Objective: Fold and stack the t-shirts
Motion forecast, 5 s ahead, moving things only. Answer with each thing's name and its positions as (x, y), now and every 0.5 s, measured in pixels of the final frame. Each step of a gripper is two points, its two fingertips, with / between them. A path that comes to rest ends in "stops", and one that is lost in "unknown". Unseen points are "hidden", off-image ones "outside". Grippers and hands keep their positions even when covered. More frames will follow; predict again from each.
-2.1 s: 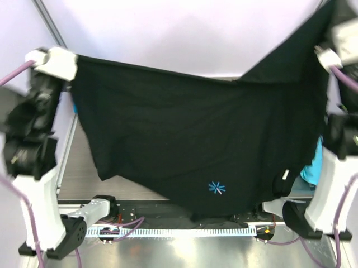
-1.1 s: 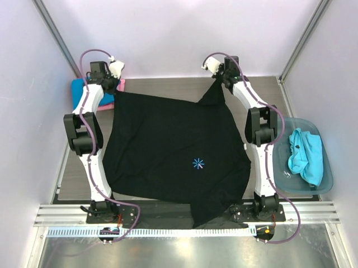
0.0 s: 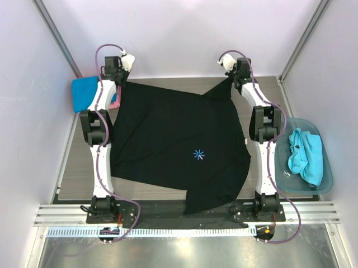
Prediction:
black t-shirt with blue star logo: (182, 141) (186, 121) (204, 98) (218, 129) (198, 157) (184, 160) (183, 153) (183, 143) (183, 143) (182, 143) (182, 146)
robot's left gripper: (123, 80)/(123, 80) (120, 61)/(120, 61) (90, 77)/(90, 77) (36, 110)/(36, 110) (82, 75)/(82, 75) (125, 100)/(125, 100) (129, 87)/(129, 87) (131, 82)/(131, 82) (129, 80)/(129, 80) (128, 82)/(128, 82) (123, 82)/(123, 82)
robot's right gripper: (238, 74)/(238, 74) (255, 39)/(255, 39) (311, 39)/(311, 39) outside (312, 17)/(312, 17) (240, 80)/(240, 80) (241, 76)/(241, 76) (242, 80)/(242, 80) (241, 70)/(241, 70) (244, 83)/(244, 83) (245, 90)/(245, 90)

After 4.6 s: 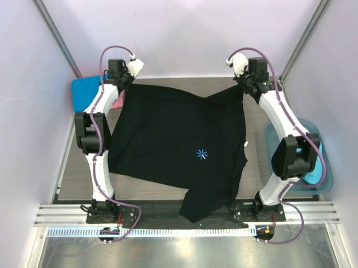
black t-shirt with blue star logo: (182, 143) (182, 147) (182, 151) stops
robot's left gripper: (127, 82)/(127, 82) (123, 85)/(123, 85) (122, 94)/(122, 94) (121, 104)/(121, 104) (119, 117)/(119, 117) (116, 121)/(117, 122) (112, 80)/(117, 83) (126, 102)/(127, 102) (135, 108)/(136, 109) stops
robot's right gripper: (246, 84)/(246, 84) (244, 95)/(244, 95) (246, 106)/(246, 106) (244, 113)/(244, 113) (240, 121)/(240, 121) (233, 135)/(236, 134) (240, 113)/(244, 112) (241, 104)/(245, 102) (224, 111)/(226, 109) (233, 112)/(235, 110) (231, 117)/(234, 114)

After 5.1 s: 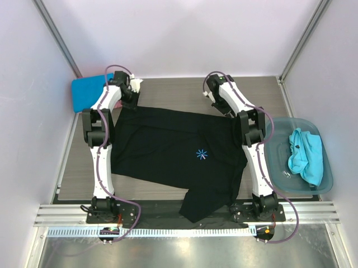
robot's right gripper: (231, 119)/(234, 117) (234, 120)/(236, 118) (238, 118)/(238, 118) (247, 116)/(247, 116) (244, 116)/(244, 116) (250, 120)/(254, 120) (249, 107)/(255, 107) (238, 116)/(243, 116) (241, 118)/(246, 118) (246, 119)/(246, 119) (254, 120)/(254, 120)

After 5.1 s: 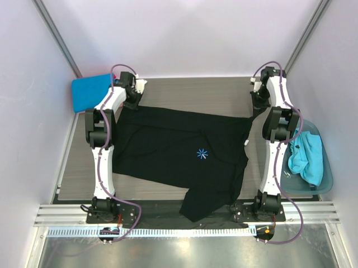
robot's right gripper: (254, 117)/(255, 117) (256, 110)/(260, 111) (244, 120)/(249, 121) (240, 126)/(245, 126) (244, 130)/(248, 130) (246, 132)/(246, 132) (249, 135)/(249, 135) (246, 135)/(252, 135) (249, 121)/(255, 121) (246, 123)/(252, 123) (248, 123)/(248, 123)

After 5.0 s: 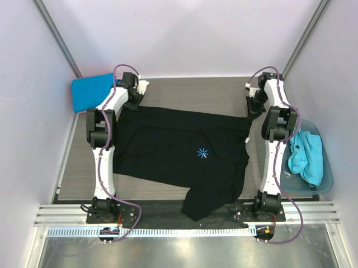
black t-shirt with blue star logo: (182, 152) (189, 149) (190, 149) (190, 148) (192, 146) (197, 108) (209, 104) (212, 143) (193, 149) (194, 144) (199, 124)
robot's left gripper: (136, 111)/(136, 111) (130, 99)/(137, 101) (130, 104)/(136, 106) (126, 105)/(132, 107) (132, 106)/(132, 106) (119, 78)/(119, 78) (93, 78)/(93, 78) (69, 94)/(69, 94) (114, 104)/(114, 104) (129, 103)/(129, 103) (129, 90)/(135, 92)
robot's right gripper: (249, 122)/(249, 122) (252, 112)/(252, 112) (252, 114)/(252, 114) (252, 114)/(252, 114) (253, 112)/(253, 112) (268, 73)/(268, 73) (302, 71)/(302, 71) (337, 97)/(337, 97) (265, 99)/(265, 99) (249, 99)/(249, 99) (248, 82)/(251, 81)

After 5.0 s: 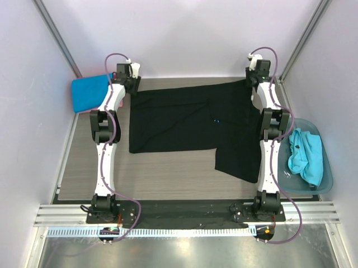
robot's left gripper: (128, 89)/(135, 91) (119, 85)/(121, 85) (135, 138)/(139, 138) (131, 135)/(135, 134) (132, 135)/(135, 135) (135, 136)/(137, 135) (137, 137)/(137, 137) (134, 138)/(137, 138) (135, 138)/(136, 138) (136, 138)/(136, 138) (132, 133)/(132, 133)
robot's right gripper: (247, 82)/(252, 81) (253, 76)/(266, 74) (236, 128)/(246, 126) (235, 132)/(244, 128) (235, 134)/(245, 130) (236, 137)/(246, 133) (237, 138)/(246, 134) stops

